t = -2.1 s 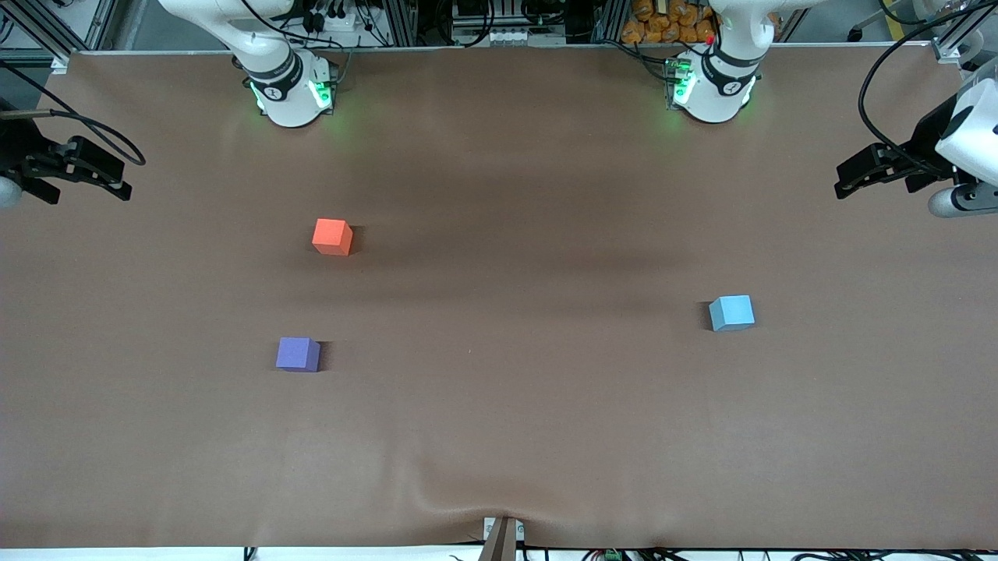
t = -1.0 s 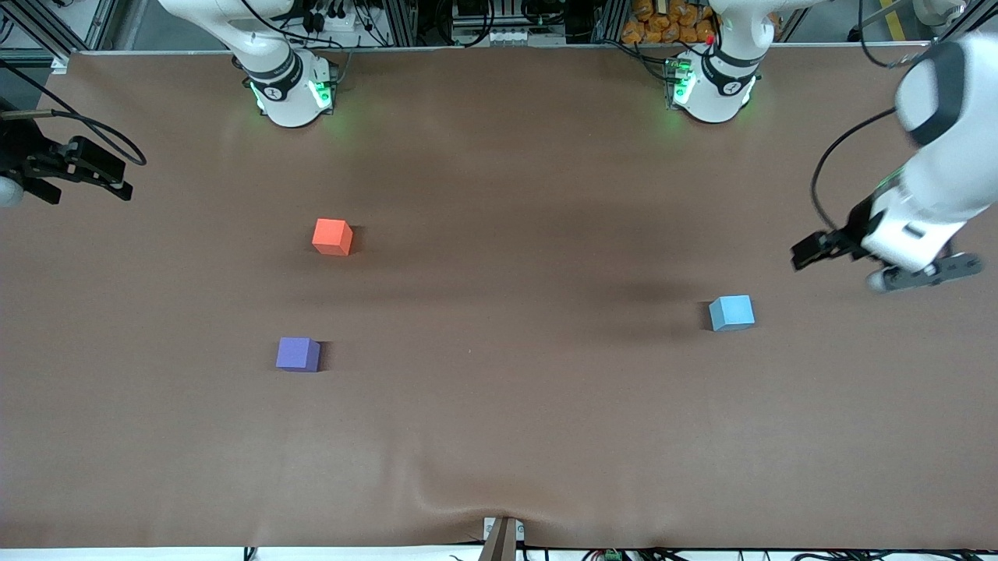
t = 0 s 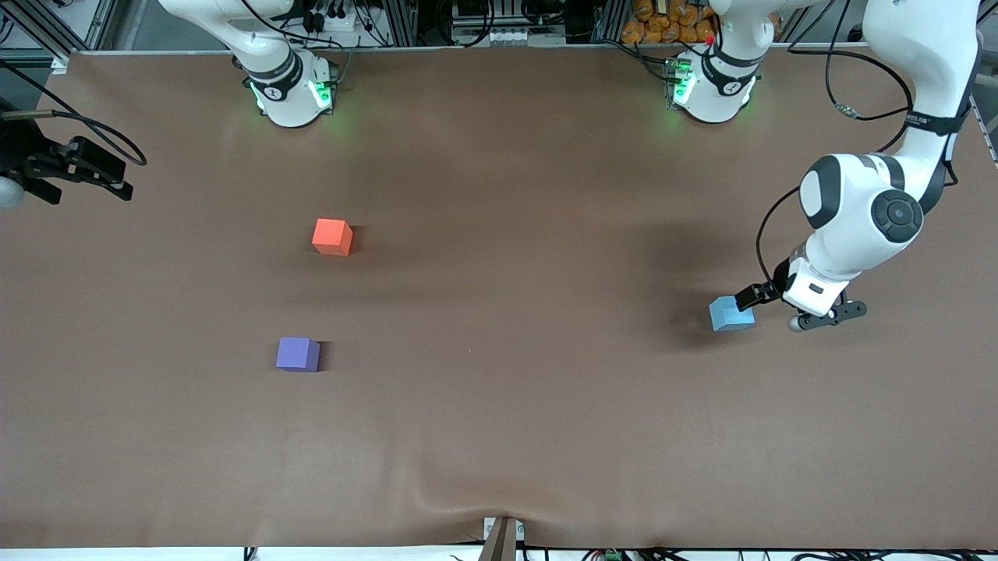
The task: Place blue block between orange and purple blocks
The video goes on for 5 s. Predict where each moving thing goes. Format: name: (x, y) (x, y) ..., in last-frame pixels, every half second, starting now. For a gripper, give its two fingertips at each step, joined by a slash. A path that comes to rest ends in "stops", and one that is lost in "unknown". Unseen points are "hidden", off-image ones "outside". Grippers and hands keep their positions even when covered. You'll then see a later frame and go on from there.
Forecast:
blue block: (731, 313) (731, 313) (733, 313) (734, 313) (734, 313) (737, 314) (741, 317) (742, 322) (747, 329) (652, 303) (514, 279)
robot's left gripper: (741, 307)/(779, 297) (718, 310)/(756, 302) (712, 312)/(750, 305) (714, 313)/(751, 305) (715, 313)/(752, 305) (718, 312)/(756, 304) (721, 313)/(759, 305) (723, 314)/(750, 309) (729, 319)/(751, 315) (643, 288)/(668, 288) (498, 256)/(522, 263)

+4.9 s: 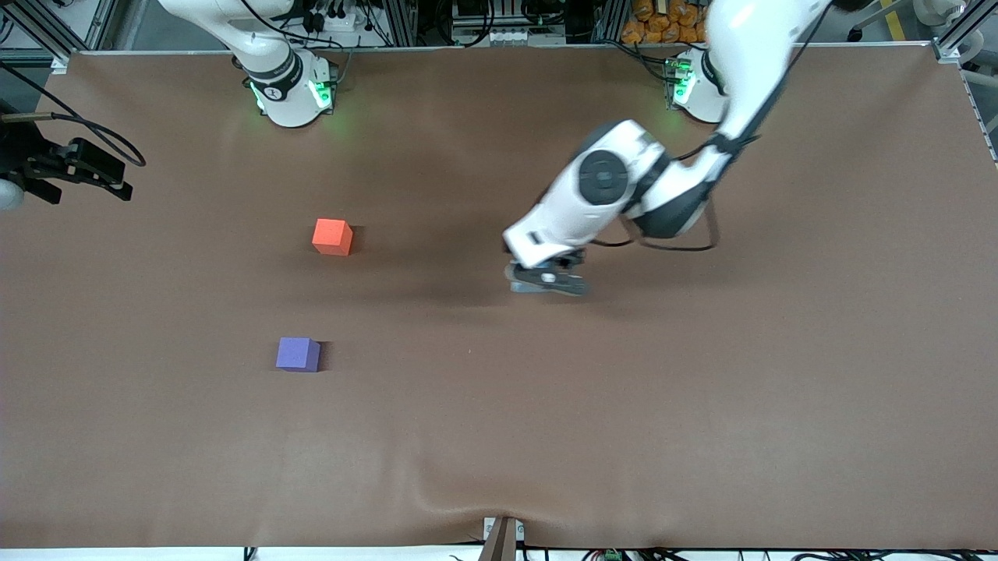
blue block: (529, 279) (455, 279) (446, 276) (440, 273) stops
robot's left gripper: (518, 257)/(542, 263) (443, 260)/(466, 266) (425, 256)/(466, 264) (551, 244)/(606, 238) (724, 246)/(789, 238) (802, 226)/(864, 215) (806, 204)/(866, 194) stops
robot's right gripper: (62, 197)/(128, 194) (72, 207)/(136, 204) (94, 217)/(156, 212) (157, 230)/(216, 226) (348, 281)/(400, 276) (390, 297)/(435, 294) (391, 281)/(433, 284) (416, 261)/(457, 263) (415, 261)/(455, 265) (417, 262)/(456, 267) (427, 267)/(452, 271)

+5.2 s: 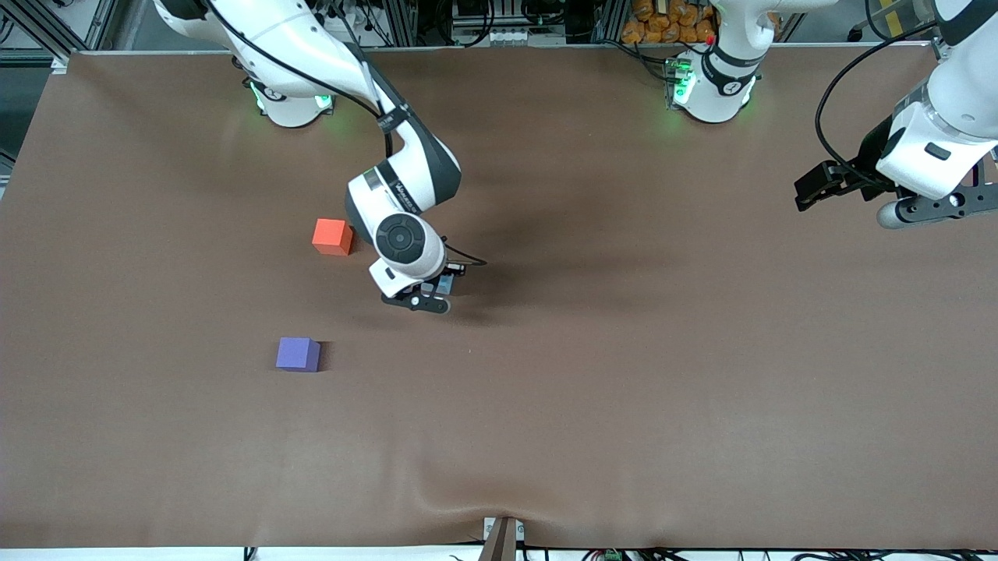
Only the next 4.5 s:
blue block: (435, 279) (349, 285) (293, 295) (305, 297) stops
robot's right gripper: (424, 267)/(448, 271) (322, 279)/(347, 279) (277, 290)/(299, 289) (292, 290)/(314, 289) (295, 288)/(316, 288) (286, 285)/(324, 285) (257, 291)/(303, 288) (144, 289)/(198, 278) (24, 202)/(93, 205) (47, 187)/(110, 196)

